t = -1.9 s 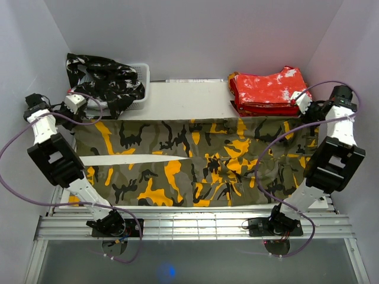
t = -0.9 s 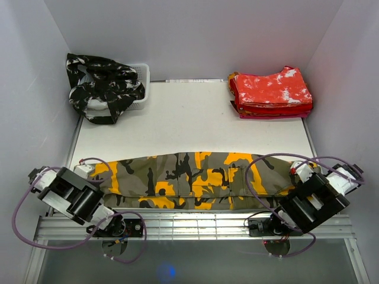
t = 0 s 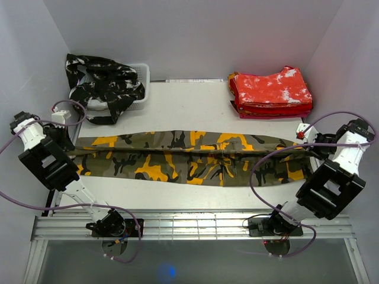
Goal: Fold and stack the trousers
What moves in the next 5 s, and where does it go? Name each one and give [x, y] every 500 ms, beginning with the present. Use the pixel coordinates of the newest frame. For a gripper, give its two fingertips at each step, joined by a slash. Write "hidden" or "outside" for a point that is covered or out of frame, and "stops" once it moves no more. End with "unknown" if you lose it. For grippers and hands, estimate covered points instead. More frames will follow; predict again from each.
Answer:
orange camouflage trousers: [194, 159] [193, 162] [192, 164] stops
robot's left gripper: [73, 148]/[73, 148] [70, 166]/[70, 166] [64, 162]/[78, 167] [131, 153]/[135, 161] [148, 168]/[151, 178] [150, 168]/[153, 178] [149, 167]/[153, 179] [147, 169]/[152, 181] [142, 171]/[150, 186] stops
robot's right gripper: [308, 153]/[309, 150] [301, 180]/[302, 177] [310, 177]/[317, 159] [276, 155]/[278, 142] [224, 185]/[223, 175] [221, 186]/[220, 176] [224, 183]/[223, 173] [228, 183]/[227, 175] [227, 176]/[227, 176] stops

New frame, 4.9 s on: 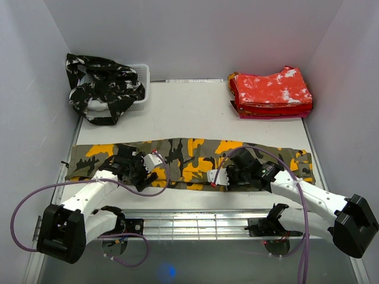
orange camouflage trousers: [190, 165] [191, 166] [192, 167] [192, 166] [192, 165] [192, 164] [192, 164] [192, 164] [190, 166] [184, 166] [179, 166]
robot's left gripper: [141, 170]/[149, 185] [142, 167]/[150, 181] [142, 167]/[150, 181] [142, 168]/[151, 181] [124, 165]/[134, 176] [73, 161]/[83, 160] [61, 179]/[72, 174] [71, 177]/[78, 172] [69, 175]/[69, 175] [58, 154]/[79, 155] [140, 155]/[149, 160]
robot's right gripper: [229, 178]/[229, 178] [232, 174]/[232, 174] [236, 187]/[236, 186] [236, 189]/[236, 189] [232, 186]/[232, 186] [231, 185]/[231, 185] [232, 185]/[232, 185] [232, 185]/[232, 185] [231, 185]/[231, 185] [224, 187]/[224, 187] [210, 186]/[211, 171]

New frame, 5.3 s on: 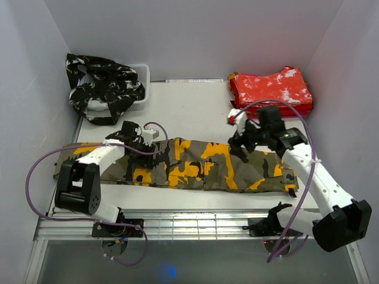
robot's left gripper: [147, 165]/[152, 167] [146, 166]/[148, 167] [146, 166]/[148, 167] [146, 166]/[148, 167] [146, 166]/[148, 167] [146, 166]/[147, 167] [146, 166]/[147, 167] [146, 167]/[146, 167] [146, 166]/[146, 166] [146, 143]/[159, 151] [151, 130]/[164, 139]
robot's right gripper: [230, 153]/[238, 138] [290, 165]/[304, 164] [286, 175]/[300, 176] [283, 173]/[293, 175] [295, 169]/[300, 170] [294, 171]/[296, 171] [293, 171]/[294, 171] [300, 162]/[300, 162] [299, 165]/[301, 165] [270, 137]/[279, 131] [213, 139]/[216, 134]

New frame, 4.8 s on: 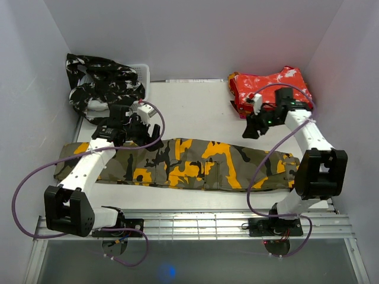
robot's left gripper: [150, 136]/[163, 145] [151, 130]/[165, 138] [149, 131]/[163, 137] [150, 129]/[163, 132] [159, 137]/[169, 139] [185, 149]/[193, 151] [191, 159]/[198, 159] [192, 160]/[198, 159] [201, 155]/[207, 153] [209, 152]/[215, 147] [214, 134]/[219, 129]
robot's right gripper: [242, 136]/[247, 131] [208, 140]/[211, 135] [204, 144]/[204, 144] [205, 153]/[205, 153] [204, 163]/[204, 163] [204, 164]/[204, 164] [205, 166]/[205, 164] [222, 170]/[222, 170] [223, 171]/[223, 171] [222, 170]/[222, 170] [224, 177]/[224, 177]

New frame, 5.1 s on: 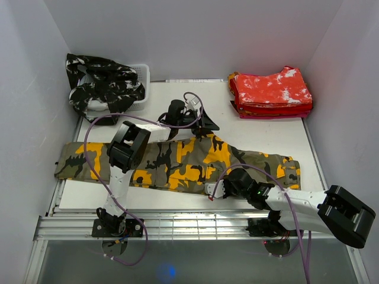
orange camouflage trousers: [180, 166] [180, 167] [185, 165] [208, 155] stops
robot's left gripper: [213, 133]/[219, 128] [183, 117]/[193, 116] [136, 147]/[149, 150] [131, 165]/[145, 166] [82, 148]/[98, 142] [84, 166]/[97, 159] [78, 164]/[91, 157] [87, 164]/[97, 154] [89, 166]/[98, 155] [93, 168]/[101, 155] [97, 171]/[104, 158]
robot's right gripper: [225, 177]/[225, 177] [227, 176]/[228, 161] [238, 175]/[242, 164] [268, 159]/[275, 151] [272, 163]/[281, 149] [274, 159]/[284, 145] [249, 158]/[252, 148] [221, 171]/[221, 165] [219, 171]/[219, 166] [220, 175]/[220, 170] [219, 175]/[219, 169]

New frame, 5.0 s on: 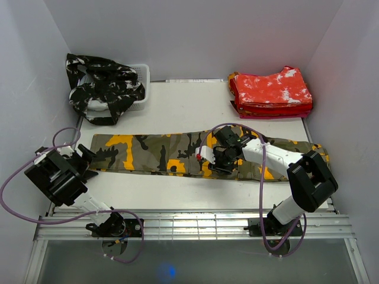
robot's left gripper: [97, 172]/[104, 159] [98, 169]/[104, 156] [96, 165]/[101, 151] [95, 168]/[100, 154] stops
robot's right gripper: [219, 175]/[219, 169] [219, 175]/[219, 169] [219, 175]/[220, 170] [218, 177]/[217, 174] [206, 177]/[206, 175] [201, 177]/[201, 175] [202, 176]/[202, 176] [203, 176]/[203, 170] [204, 174]/[204, 173] [204, 173]/[204, 173] [206, 176]/[206, 176]

